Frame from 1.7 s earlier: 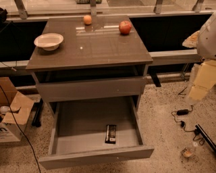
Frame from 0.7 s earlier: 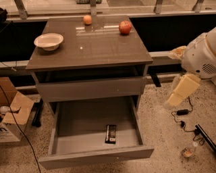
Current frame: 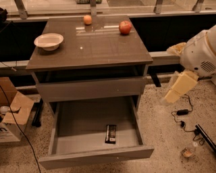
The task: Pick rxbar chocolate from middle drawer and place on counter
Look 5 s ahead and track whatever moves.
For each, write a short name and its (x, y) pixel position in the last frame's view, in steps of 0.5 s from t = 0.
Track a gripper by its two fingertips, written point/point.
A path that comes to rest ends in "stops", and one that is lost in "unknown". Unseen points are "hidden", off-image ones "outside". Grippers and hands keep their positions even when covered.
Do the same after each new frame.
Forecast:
robot gripper with yellow fingers: (163, 103)/(167, 51) (137, 112)/(143, 66) (121, 120)/(128, 80) (113, 127)/(121, 92) (111, 130)/(118, 98) (111, 136)/(120, 108) (110, 140)/(119, 115) (108, 143)/(117, 119) (104, 143)/(116, 120) (102, 144)/(115, 121) (100, 146)/(116, 122)

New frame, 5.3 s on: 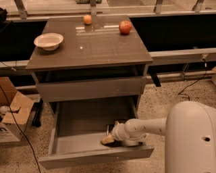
black rxbar chocolate bar: (111, 134) (111, 134) (112, 134) (111, 132) (112, 122) (115, 110) (119, 97) (119, 70) (110, 50) (104, 47) (94, 42)
robot gripper with yellow fingers: (102, 142)/(116, 122) (104, 139)/(115, 124) (106, 135)/(113, 126) (106, 133)/(112, 123) (106, 123)/(112, 113) (110, 112)/(115, 100) (115, 99)/(119, 85) (114, 73)/(117, 58) (106, 53)/(109, 38) (100, 50)/(103, 34) (90, 45)/(93, 30)

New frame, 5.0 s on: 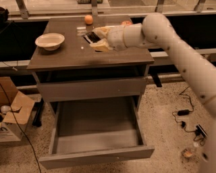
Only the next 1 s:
black rxbar chocolate bar: (94, 42) (85, 41) (81, 45)
robot gripper with yellow fingers: (90, 45)/(93, 30) (80, 45)/(82, 30) (77, 48)/(78, 34)

